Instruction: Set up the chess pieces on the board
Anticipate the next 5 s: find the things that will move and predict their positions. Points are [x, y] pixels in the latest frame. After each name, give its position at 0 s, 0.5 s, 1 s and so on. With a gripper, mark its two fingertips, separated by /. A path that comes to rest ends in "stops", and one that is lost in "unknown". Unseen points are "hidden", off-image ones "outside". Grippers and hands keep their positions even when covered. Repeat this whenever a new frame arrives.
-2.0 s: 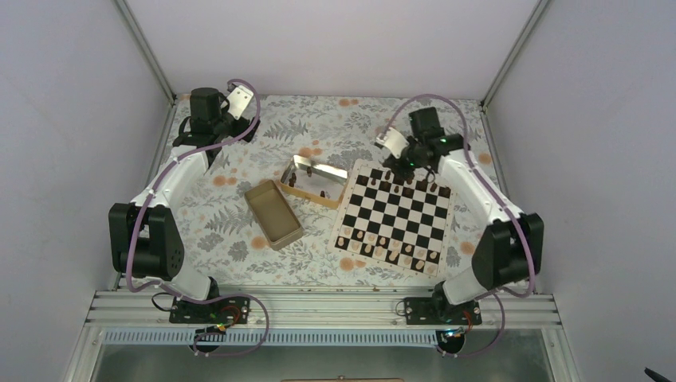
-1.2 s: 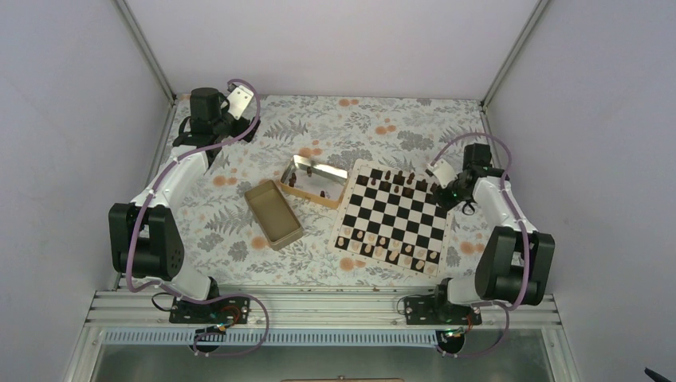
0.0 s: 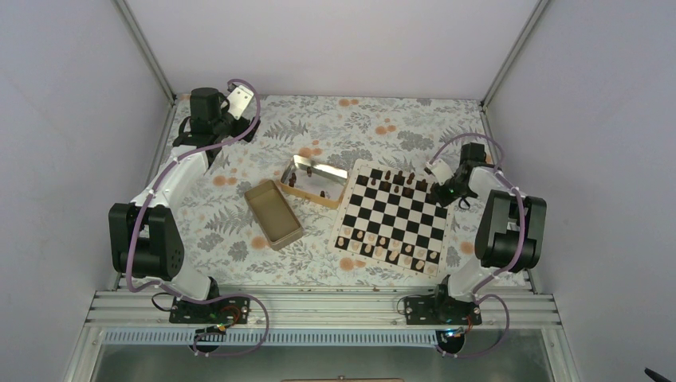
robot's right gripper: [432, 196]/[435, 195] [429, 188]/[432, 186] [396, 153]/[398, 150] [379, 160]/[381, 157] [378, 170]/[380, 167] [377, 172]/[379, 169] [376, 172]/[379, 169] [375, 174]/[380, 167] [339, 152]/[344, 141] [296, 171]/[298, 162] [294, 180]/[296, 172]

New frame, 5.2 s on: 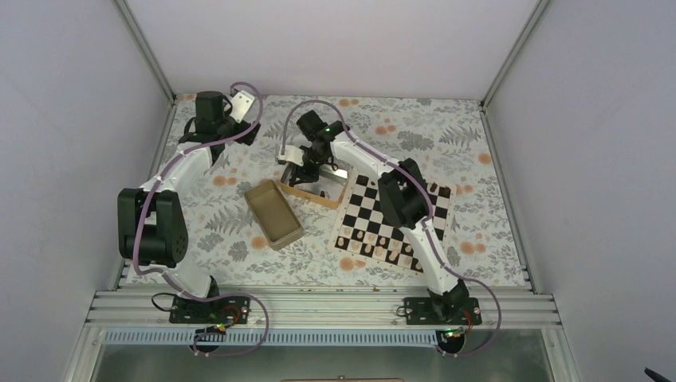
dark chess rook: [292, 183] [292, 183] [292, 183] [292, 183] [292, 179] [292, 176] [292, 176] hidden hidden hidden [363, 166]
robot's right gripper: [292, 184]/[293, 176] [290, 184]/[291, 175] [291, 187]/[292, 177] [291, 183]/[291, 180] [290, 178]/[291, 175] [291, 176]/[291, 173] [291, 175]/[291, 172] [290, 180]/[290, 177] [297, 174]/[297, 171] [330, 149]/[331, 146] [361, 165]/[363, 163]

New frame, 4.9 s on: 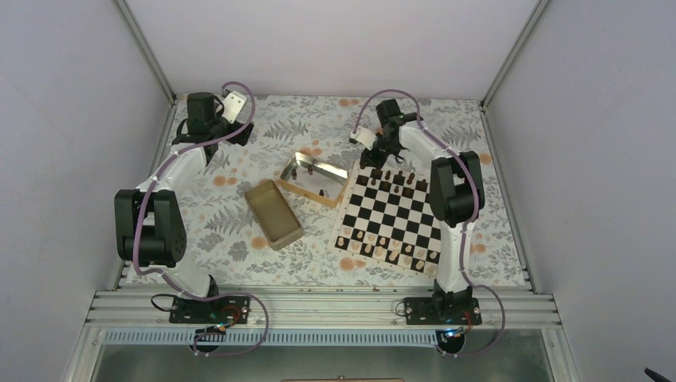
robot's right gripper: [361, 164]/[363, 162] [364, 163]/[365, 160] [365, 164]/[366, 161] [365, 167]/[366, 164] [365, 168]/[367, 165] [365, 171]/[368, 165] [350, 154]/[355, 144] [299, 164]/[302, 154] [294, 174]/[296, 164] [294, 177]/[296, 168] [294, 173]/[295, 171]

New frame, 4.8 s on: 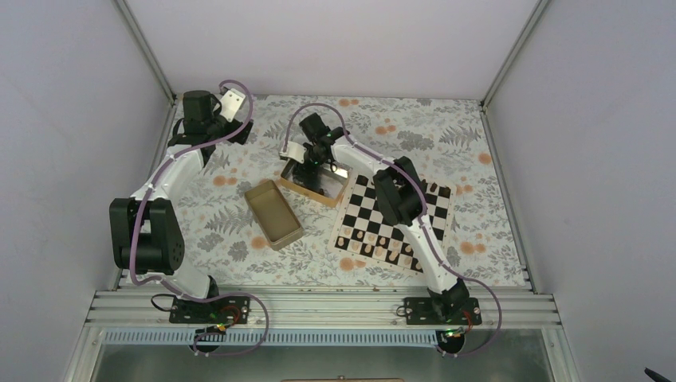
dark chess pawn: [294, 173] hidden hidden hidden hidden hidden [419, 194] stops
robot's right gripper: [294, 174]/[295, 171] [295, 172]/[295, 170] [301, 158]/[302, 155] [374, 167]/[376, 165] [416, 193]/[419, 191] [421, 197]/[423, 195] [420, 199]/[422, 197] [420, 194]/[422, 192] [418, 197]/[422, 193] [417, 166]/[425, 158] [341, 134]/[347, 122]

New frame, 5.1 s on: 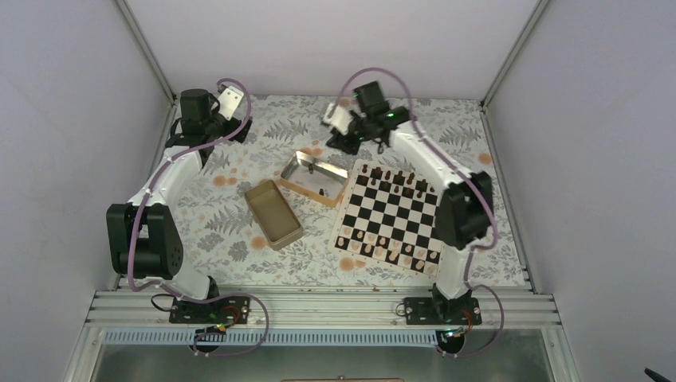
robot's right gripper: [328, 145]/[333, 134] [309, 170]/[312, 160] [307, 172]/[310, 163] [307, 172]/[310, 162] [307, 174]/[310, 164] [307, 171]/[309, 164] [309, 169]/[309, 166] [307, 166]/[307, 164] [352, 144]/[354, 142] [433, 181]/[436, 180] [434, 200]/[437, 198]

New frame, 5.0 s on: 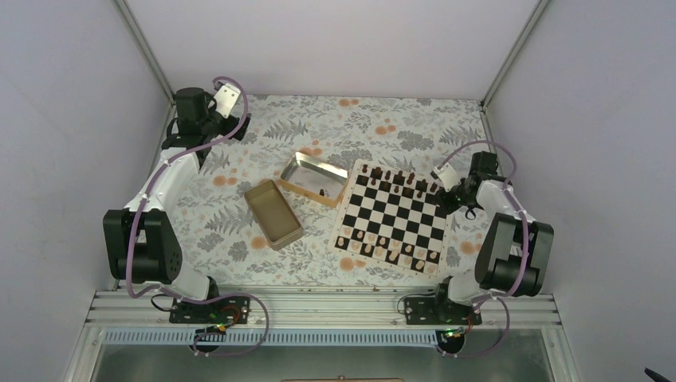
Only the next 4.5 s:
robot's left gripper: [220, 98]/[249, 115] [220, 98]/[249, 115] [220, 98]/[249, 115] [220, 98]/[249, 115] [257, 82]/[279, 111] [316, 152]/[315, 181] [324, 141]/[323, 168] [327, 150]/[326, 164] [315, 149]/[316, 158] [294, 150]/[295, 156]
robot's right gripper: [434, 199]/[437, 198] [431, 198]/[434, 196] [431, 196]/[434, 195] [430, 197]/[436, 194] [429, 164]/[439, 156] [416, 152]/[426, 144] [414, 156]/[424, 149] stops

